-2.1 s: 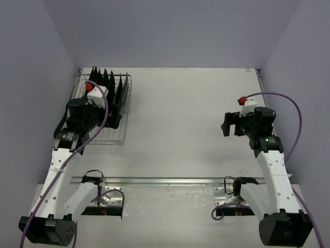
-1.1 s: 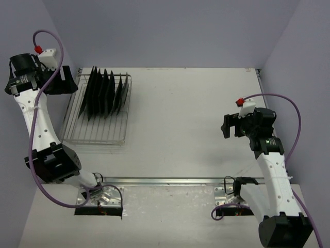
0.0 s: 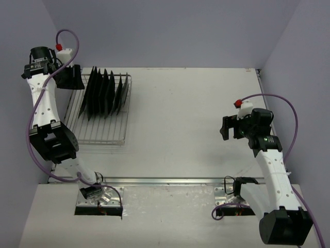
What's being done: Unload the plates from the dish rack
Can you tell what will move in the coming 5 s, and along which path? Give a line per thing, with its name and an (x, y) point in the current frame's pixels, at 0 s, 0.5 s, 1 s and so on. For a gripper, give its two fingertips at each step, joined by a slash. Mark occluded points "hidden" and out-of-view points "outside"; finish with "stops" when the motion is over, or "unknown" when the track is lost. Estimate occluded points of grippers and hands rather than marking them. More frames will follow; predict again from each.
cream square plate with colorful flowers: (87, 92) (87, 92) (86, 92) (86, 92) (85, 92) (84, 91) (81, 88) (79, 79) (107, 82) (150, 91) (166, 116)
robot's left gripper: (75, 86)/(83, 88) (79, 87)/(87, 89) (82, 86)/(89, 88) (83, 90)/(89, 91) (81, 89)/(87, 90) (85, 90)/(85, 90) (84, 86)/(85, 87) (82, 77)/(83, 77) (71, 60)/(73, 61) (145, 80)/(145, 81) (159, 127)/(158, 127)
robot's right gripper: (220, 130)/(237, 126) (220, 131)/(237, 127) (219, 132)/(236, 128) (219, 133)/(236, 130) (219, 134)/(235, 130) (218, 135)/(235, 131) (218, 135)/(234, 131) (217, 135)/(233, 132) (216, 130)/(232, 127) (216, 121)/(232, 121) (223, 104)/(235, 100)

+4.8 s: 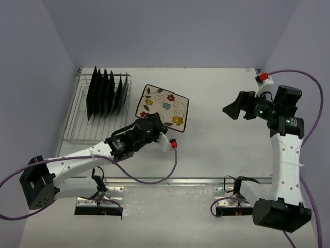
cream square plate with colorful flowers: (162, 108) (171, 128) (177, 139) (179, 137) (189, 124) (200, 110) (198, 106) stops
robot's left gripper: (159, 113)/(158, 114) (166, 138)/(165, 139) (168, 143)/(168, 144) (169, 143)/(169, 143) (162, 116)/(161, 127) (124, 64)/(143, 81) (107, 74)/(129, 87) (101, 76)/(123, 86) (84, 76)/(100, 79) (84, 79)/(89, 80) (90, 87)/(95, 88)
robot's right gripper: (224, 109)/(238, 107) (205, 117)/(211, 111) (194, 125)/(199, 121) (186, 132)/(186, 132) (203, 116)/(203, 116) (207, 107)/(208, 108) (205, 102)/(207, 103) (206, 101)/(215, 107) (213, 99)/(227, 104) (214, 99)/(229, 102) (212, 104)/(227, 107)

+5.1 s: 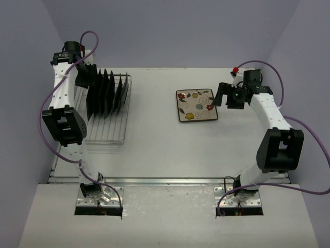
teal square plate with dark rim: (92, 94) (91, 94) (89, 93) (87, 90) (80, 69) (115, 94) (141, 125) (151, 138) (152, 138) (153, 134) (169, 122)
robot's left gripper: (90, 88)/(95, 88) (90, 88)/(95, 89) (92, 91)/(95, 92) (92, 89)/(94, 89) (86, 71)/(88, 71) (118, 80)/(119, 82) (139, 134)/(138, 135) (144, 141)/(144, 142) (145, 141)/(145, 142) (146, 138)/(146, 139) (144, 124)/(141, 131)
robot's right gripper: (212, 104)/(227, 107) (212, 105)/(227, 107) (212, 105)/(226, 108) (211, 105)/(225, 108) (210, 105)/(224, 108) (208, 99)/(221, 102) (198, 91)/(207, 89) (173, 118)/(180, 117) (162, 128)/(166, 129) (162, 131)/(163, 131) (182, 116)/(182, 116)

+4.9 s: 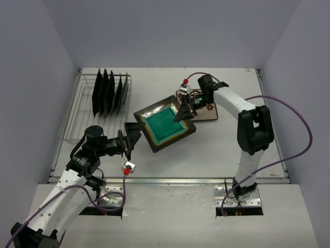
teal square plate with dark rim: (165, 124) (193, 107) (203, 100) (200, 102) (199, 104) stops
yellow square plate with dark rim: (97, 93) (97, 93) (97, 93) (97, 93) (97, 93) (97, 93) (97, 93) (97, 93) (96, 93) (95, 92) (93, 86)
robot's left gripper: (146, 126)/(143, 134) (120, 94)/(126, 109) (105, 84)/(122, 102) (102, 88)/(121, 104) (97, 88)/(118, 101) (90, 84)/(113, 92) (76, 86)/(86, 86) (86, 82)/(93, 82) (94, 87)/(99, 87) (97, 88)/(100, 89) (98, 81)/(99, 81)
robot's right gripper: (175, 121)/(175, 121) (217, 99)/(218, 99) (211, 101)/(211, 101) (208, 104)/(208, 105) (202, 101)/(209, 107) (203, 101)/(217, 103) (203, 96)/(218, 97) (206, 101)/(220, 101) (205, 102)/(219, 102) stops

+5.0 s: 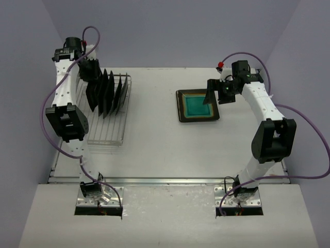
yellow square plate with dark rim: (93, 86) (84, 63) (118, 93) (143, 129) (148, 133) (150, 135) (189, 109) (204, 100) (202, 100) (200, 104) (200, 104)
robot's left gripper: (98, 82)/(100, 83) (90, 64)/(92, 65) (119, 96)/(119, 97) (138, 138)/(138, 139) (143, 140)/(142, 142) (144, 140)/(143, 142) (141, 121)/(139, 128) (114, 86)/(123, 103) (99, 76)/(120, 93) (100, 80)/(121, 95) (94, 76)/(117, 84)
robot's right gripper: (204, 103)/(218, 103) (202, 103)/(216, 103) (202, 92)/(214, 91) (182, 99)/(190, 98) (160, 123)/(167, 121) (162, 128)/(162, 128) (199, 103)/(200, 103) (215, 100)/(216, 100) (213, 100)/(213, 100) (209, 100)/(214, 104) (206, 95)/(220, 95)

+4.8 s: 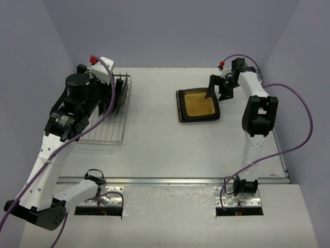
black square plate with white flowers: (103, 92) (103, 92) (103, 92) (101, 92) (97, 82) (109, 80) (134, 112) (146, 137) (148, 137) (172, 120) (201, 101)
robot's left gripper: (96, 77)/(118, 87) (88, 71)/(98, 73) (99, 81)/(104, 82) (107, 89)/(107, 89) (104, 84)/(105, 84) (95, 60)/(96, 61) (129, 122)/(129, 123) (140, 145)/(140, 145) (142, 144)/(142, 145) (145, 133)/(141, 144) (132, 112)/(132, 121)
robot's right gripper: (206, 97)/(218, 100) (211, 89)/(226, 89) (210, 99)/(225, 99) (210, 99)/(224, 99) (207, 99)/(221, 100) (205, 97)/(219, 98) (199, 88)/(208, 89) (166, 111)/(173, 110) (157, 129)/(164, 129) (165, 125)/(165, 125) (217, 97)/(217, 97)

